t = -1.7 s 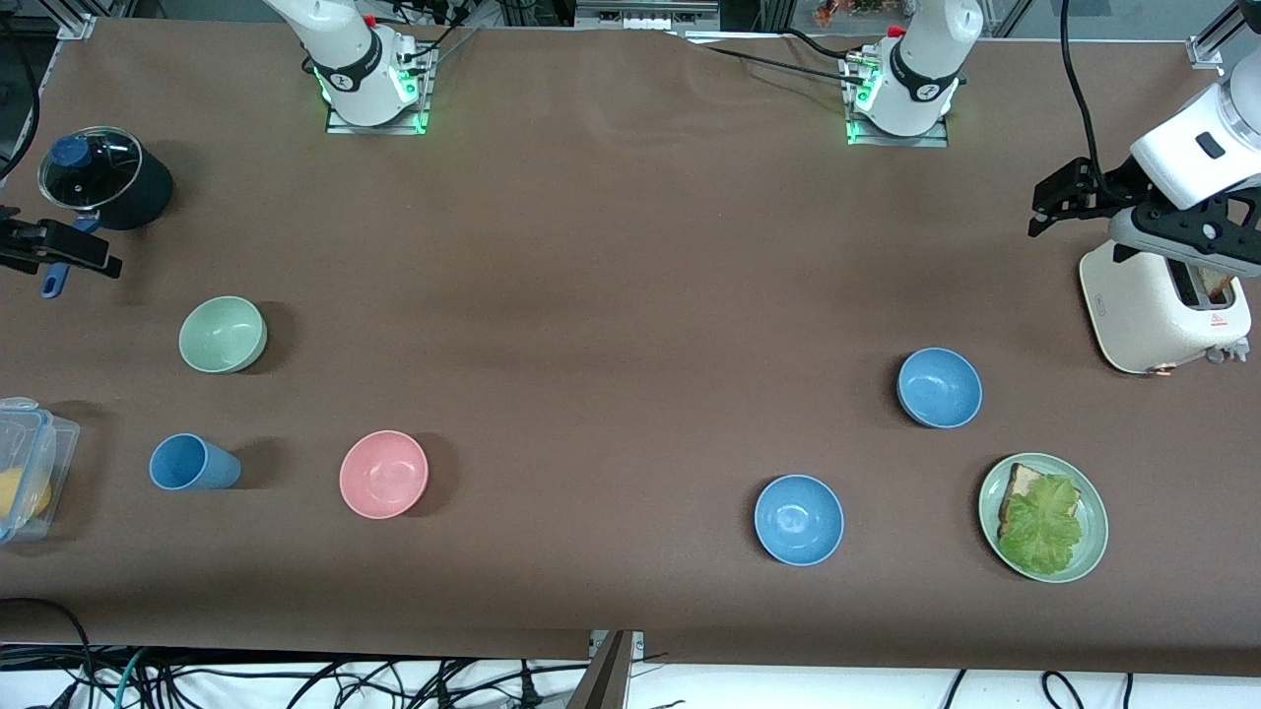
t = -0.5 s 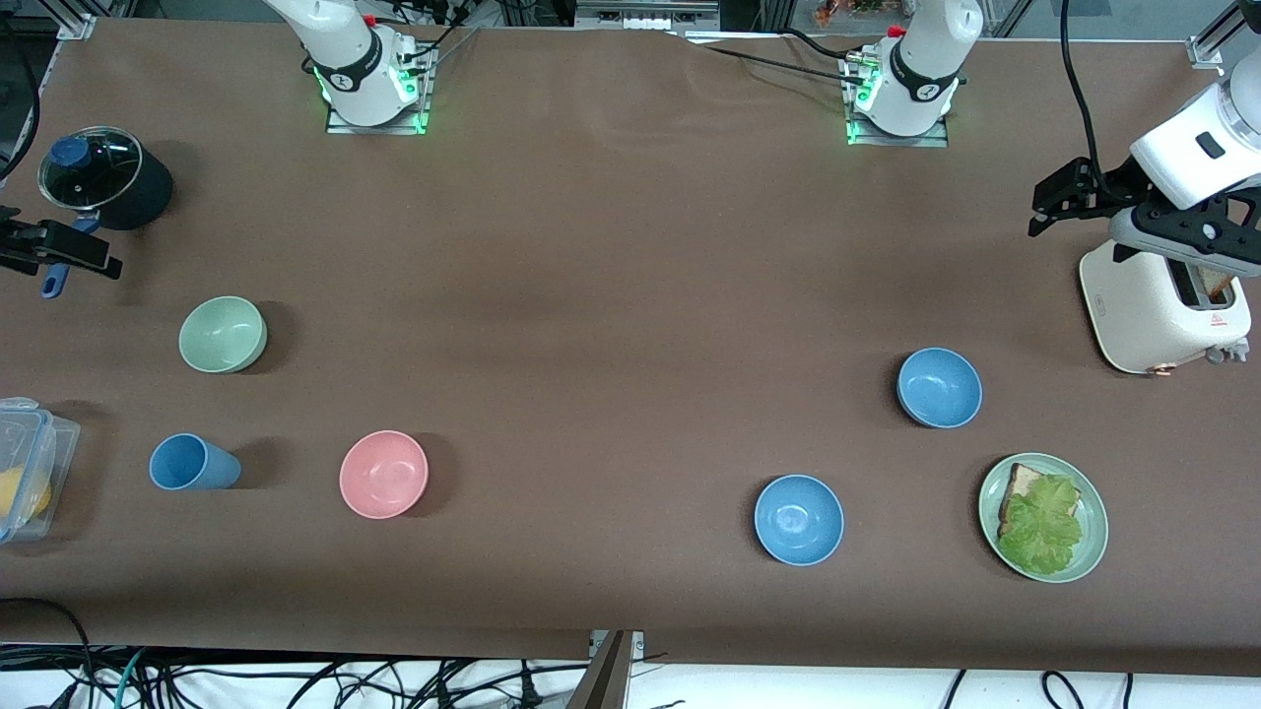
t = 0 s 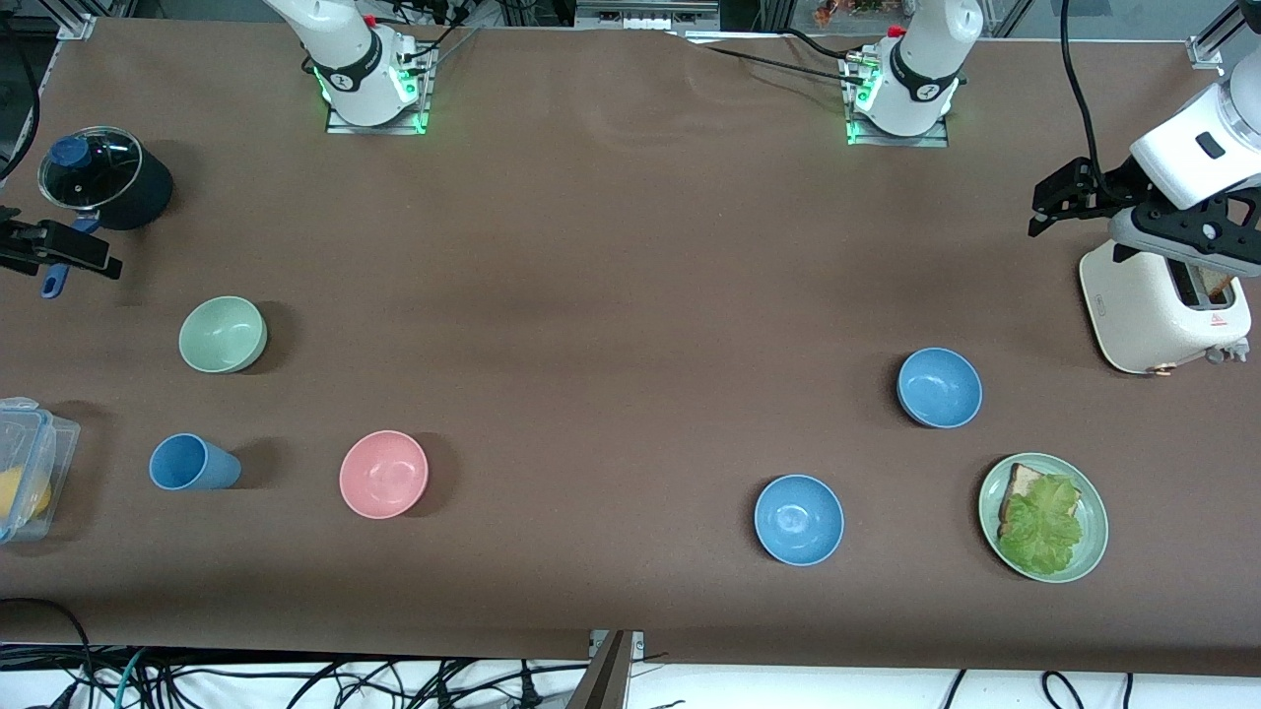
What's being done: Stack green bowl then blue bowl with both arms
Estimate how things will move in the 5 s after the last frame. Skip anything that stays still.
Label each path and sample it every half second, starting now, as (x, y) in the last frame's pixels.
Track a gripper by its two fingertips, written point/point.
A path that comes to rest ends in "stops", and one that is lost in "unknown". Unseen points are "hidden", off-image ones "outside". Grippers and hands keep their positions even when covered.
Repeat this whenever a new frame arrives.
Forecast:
green bowl: (223, 335) (223, 335) (223, 335) (223, 335) (223, 335) (223, 335) (223, 335) (223, 335) (224, 335) (229, 335) (252, 341)
robot's right gripper: (39, 267)/(115, 271) (38, 267)/(114, 271) (37, 267)/(113, 271) (36, 267)/(112, 271) (49, 283)/(120, 291) (109, 318)/(169, 328) (119, 337)/(173, 344) (156, 346)/(204, 350) (174, 341)/(220, 345) (194, 337)/(222, 340) (210, 339)/(212, 339)

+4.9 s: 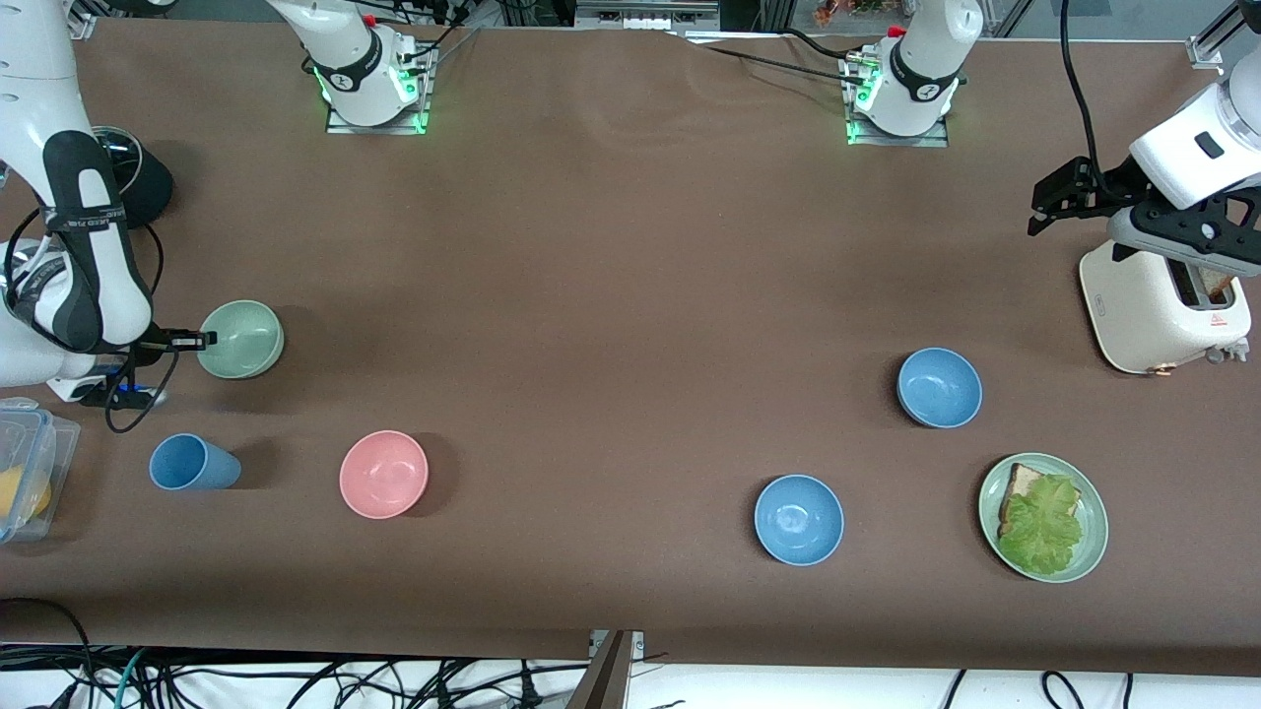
green bowl: (240, 339) (296, 351) (351, 364) (497, 360) (623, 344) (667, 317) (677, 313) stops
robot's left gripper: (1034, 228)/(1112, 251) (1033, 228)/(1112, 251) (1032, 228)/(1111, 251) (1033, 228)/(1112, 251) (1033, 228)/(1112, 251) (1042, 231)/(1122, 253) (1099, 301)/(1174, 309) (1034, 375)/(1096, 380) (994, 362)/(1050, 367) (969, 360)/(1020, 363) (957, 379)/(1008, 381)
robot's right gripper: (210, 337)/(212, 337) (202, 351)/(205, 351) (292, 363)/(294, 363) (470, 357)/(473, 358) (596, 329)/(598, 330) (635, 305)/(637, 306) (644, 304)/(646, 305) (635, 307)/(663, 314) (541, 336)/(595, 344) (360, 378)/(418, 381) (242, 387)/(305, 390)

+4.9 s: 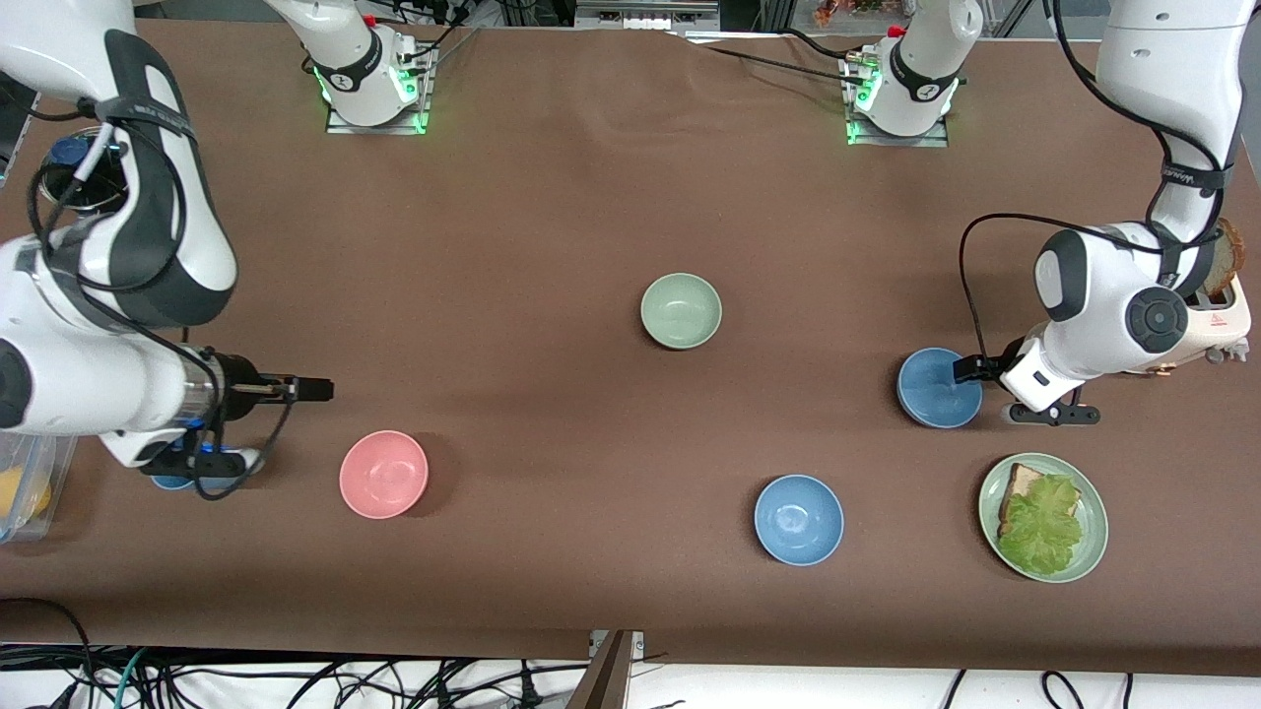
blue bowl: (940, 388) (937, 382) (935, 376) (902, 351) (787, 306) (709, 305) (679, 304) stops
robot's left gripper: (959, 378)/(1011, 380) (960, 380)/(991, 381) (970, 381)/(973, 381) (946, 355)/(948, 356) (829, 314)/(832, 315) (740, 310)/(743, 311) (713, 309)/(715, 310) (713, 309)/(716, 309) (707, 307)/(724, 309) (715, 319)/(767, 324) (887, 291)/(941, 287)
robot's right gripper: (264, 389)/(325, 391) (141, 356)/(212, 365) (47, 313)/(130, 323) (16, 287)/(100, 293) (38, 277)/(120, 281) (48, 281)/(130, 283) stops

